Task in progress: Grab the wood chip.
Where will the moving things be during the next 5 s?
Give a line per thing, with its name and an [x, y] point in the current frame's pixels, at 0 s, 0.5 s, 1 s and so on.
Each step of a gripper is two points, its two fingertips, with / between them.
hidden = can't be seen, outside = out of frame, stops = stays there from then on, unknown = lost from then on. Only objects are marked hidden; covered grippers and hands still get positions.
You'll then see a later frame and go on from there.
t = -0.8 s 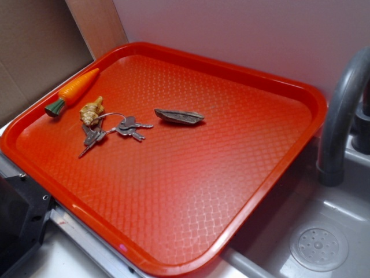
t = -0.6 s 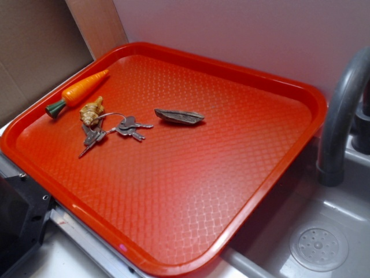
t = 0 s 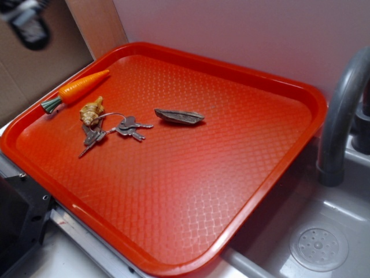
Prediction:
brown wood chip: [179, 116] [179, 116] [179, 116] [179, 116] [179, 116] [172, 119] [159, 124] [154, 126] stops
robot's right gripper: [47, 23]/[55, 38] [113, 71]/[119, 101] [115, 71]/[121, 101] [144, 83]/[151, 113] [193, 107]/[197, 134] [182, 114]/[183, 130] [134, 73]/[136, 80] [128, 69]/[131, 79] [139, 98]/[144, 123] [146, 111]/[151, 138] [155, 119]/[159, 143]

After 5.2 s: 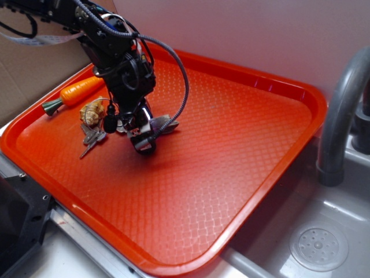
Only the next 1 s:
brown wood chip: [154, 126] [152, 122] [137, 112]
robot's right gripper: [158, 120]/[161, 139] [159, 121]/[161, 137] [139, 98]/[145, 112]

